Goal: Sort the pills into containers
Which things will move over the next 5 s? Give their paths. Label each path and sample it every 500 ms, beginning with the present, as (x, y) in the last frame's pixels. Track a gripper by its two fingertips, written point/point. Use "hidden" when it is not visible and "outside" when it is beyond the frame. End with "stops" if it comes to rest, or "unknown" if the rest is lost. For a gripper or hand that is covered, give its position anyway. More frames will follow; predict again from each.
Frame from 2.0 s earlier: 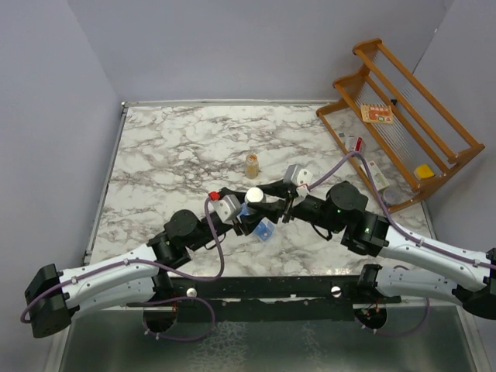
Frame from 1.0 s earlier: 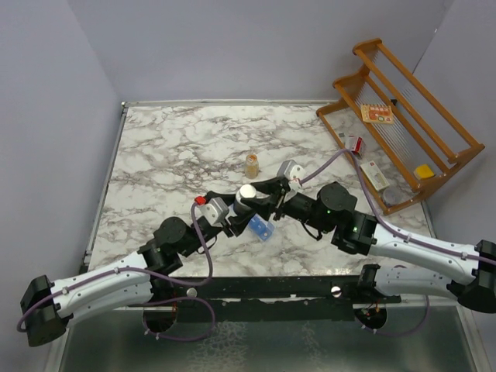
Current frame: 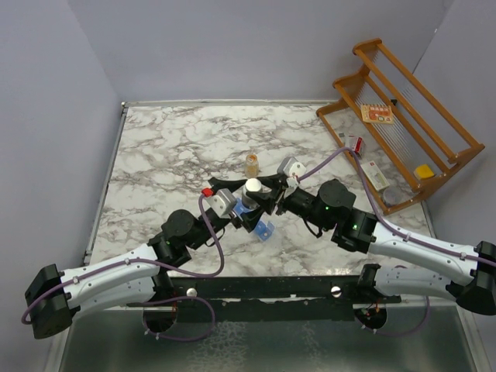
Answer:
white-capped pill bottle: (252, 193) (250, 185) (259, 165) (279, 154) (281, 179) (282, 184) stops
robot's left gripper: (249, 180)/(269, 202) (237, 191)/(259, 212) (222, 187)/(247, 204) (213, 176)/(237, 186) (223, 171)/(243, 184) (219, 158)/(240, 171) (222, 157)/(242, 170) (222, 158)/(242, 170) stops
robot's right gripper: (248, 189)/(255, 179) (246, 181)/(254, 171) (258, 151)/(267, 144) (274, 148)/(283, 143) (278, 169)/(287, 164) (282, 177)/(291, 173) (280, 174)/(289, 170) (281, 176)/(290, 172) (281, 176)/(290, 173) (272, 185)/(291, 176) (273, 175)/(296, 164)

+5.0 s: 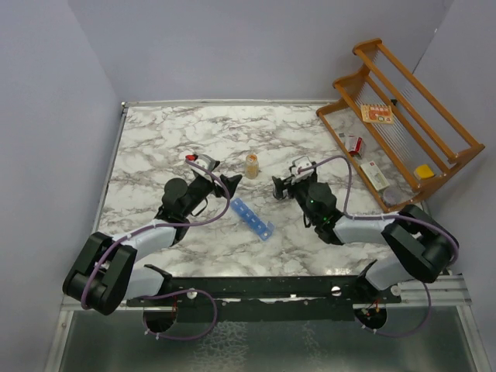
robot's left gripper: (221, 161)/(241, 174) (219, 169)/(240, 181) (219, 175)/(238, 186) (227, 190)/(243, 201) (237, 200)/(251, 210) (244, 204)/(253, 211) (249, 208)/(252, 211) (250, 211)/(252, 213) (250, 217)/(252, 219) stops
robot's right gripper: (273, 176)/(296, 165) (282, 184)/(297, 174) (285, 207)/(286, 206) (280, 217)/(281, 216) (276, 225)/(277, 224) (276, 225)/(277, 224) (273, 226)/(274, 225) (272, 225)/(273, 225) (271, 224)/(272, 223) (269, 227)/(270, 226) (266, 237)/(267, 236)

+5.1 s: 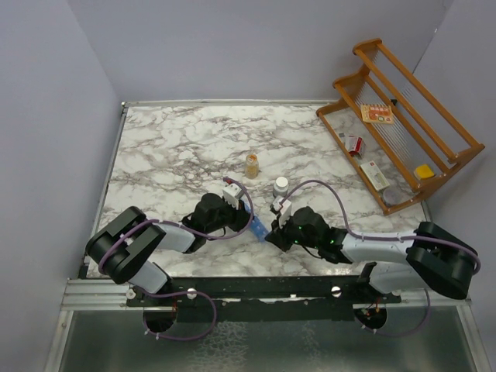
robot's right gripper: (265, 238)/(266, 237) (256, 231)/(257, 230) (258, 234)/(259, 233) (259, 236)/(259, 235) (254, 238)/(255, 237) (258, 243)/(259, 242) (253, 223)/(254, 222) (273, 226)/(274, 225) (268, 229)/(280, 224) stops

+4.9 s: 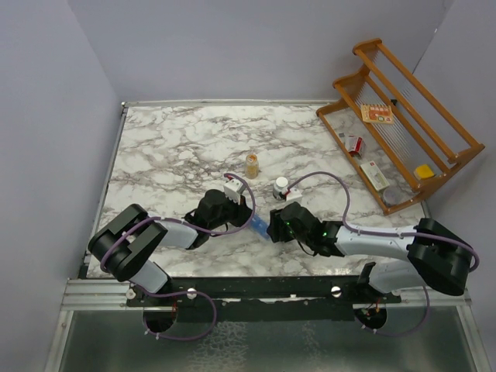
blue pill organizer: (254, 221) (254, 221) (253, 222) (252, 222) (251, 223) (249, 223) (246, 221) (244, 207) (245, 186) (257, 186) (259, 193)
robot's left gripper: (253, 211)/(254, 211) (253, 210)/(254, 211) (253, 210)/(254, 211) (253, 210)/(254, 211) (254, 209)/(255, 210) (254, 209)/(255, 210) (244, 205)/(247, 207) (215, 191)/(224, 196) (218, 191)/(237, 214) (232, 185)/(243, 212) (243, 172)/(246, 197)
robot's right gripper: (268, 229)/(280, 225) (264, 232)/(276, 228) (263, 235)/(274, 230) (261, 237)/(272, 232) (259, 239)/(266, 235) (258, 239)/(264, 236) (257, 239)/(262, 236) (249, 218)/(254, 215) (258, 205)/(263, 202) (277, 213)/(281, 209) (278, 221)/(281, 216)

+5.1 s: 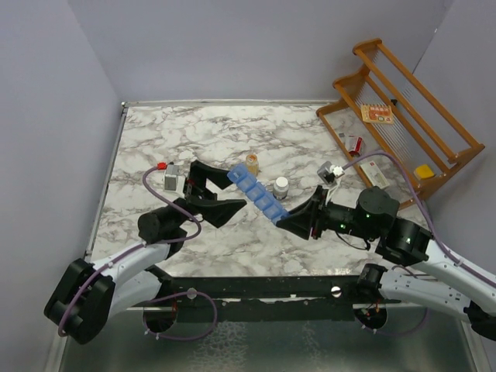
blue pill organizer: (258, 195) (254, 196) (251, 198) (248, 197) (245, 190) (243, 185) (240, 186) (238, 192) (239, 198) stops
robot's left gripper: (244, 172)/(245, 198) (246, 177)/(246, 195) (246, 180)/(246, 191) (246, 181)/(246, 186) (243, 174)/(242, 176) (237, 169)/(237, 169) (234, 175)/(235, 174) (233, 180)/(234, 179) (235, 187)/(237, 186) stops
robot's right gripper: (278, 222)/(281, 217) (274, 223)/(277, 218) (270, 224)/(273, 220) (268, 222)/(271, 217) (264, 216)/(267, 212) (263, 204)/(267, 200) (264, 198)/(279, 184) (257, 204)/(268, 192) (254, 207)/(265, 194) (248, 212)/(258, 198) (240, 209)/(251, 196)

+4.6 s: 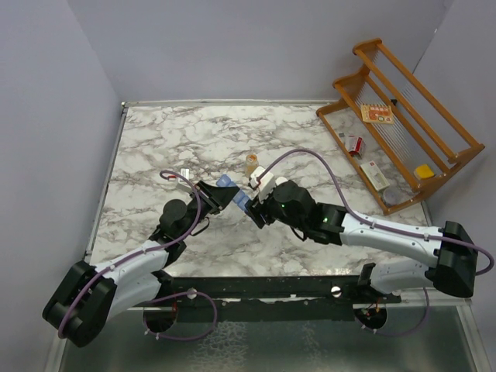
robot's left gripper: (236, 189)/(238, 187) (236, 189)/(238, 187) (235, 189)/(238, 188) (235, 189)/(238, 188) (235, 189)/(238, 188) (235, 190)/(237, 189) (230, 191)/(231, 191) stops
robot's right gripper: (246, 210)/(257, 197) (239, 210)/(251, 196) (237, 208)/(249, 194) (238, 206)/(251, 193) (240, 206)/(253, 194) (240, 206)/(249, 197) (237, 207)/(245, 198) (239, 201)/(247, 193) (245, 193)/(253, 186) (243, 195)/(250, 189) (241, 197)/(244, 195)

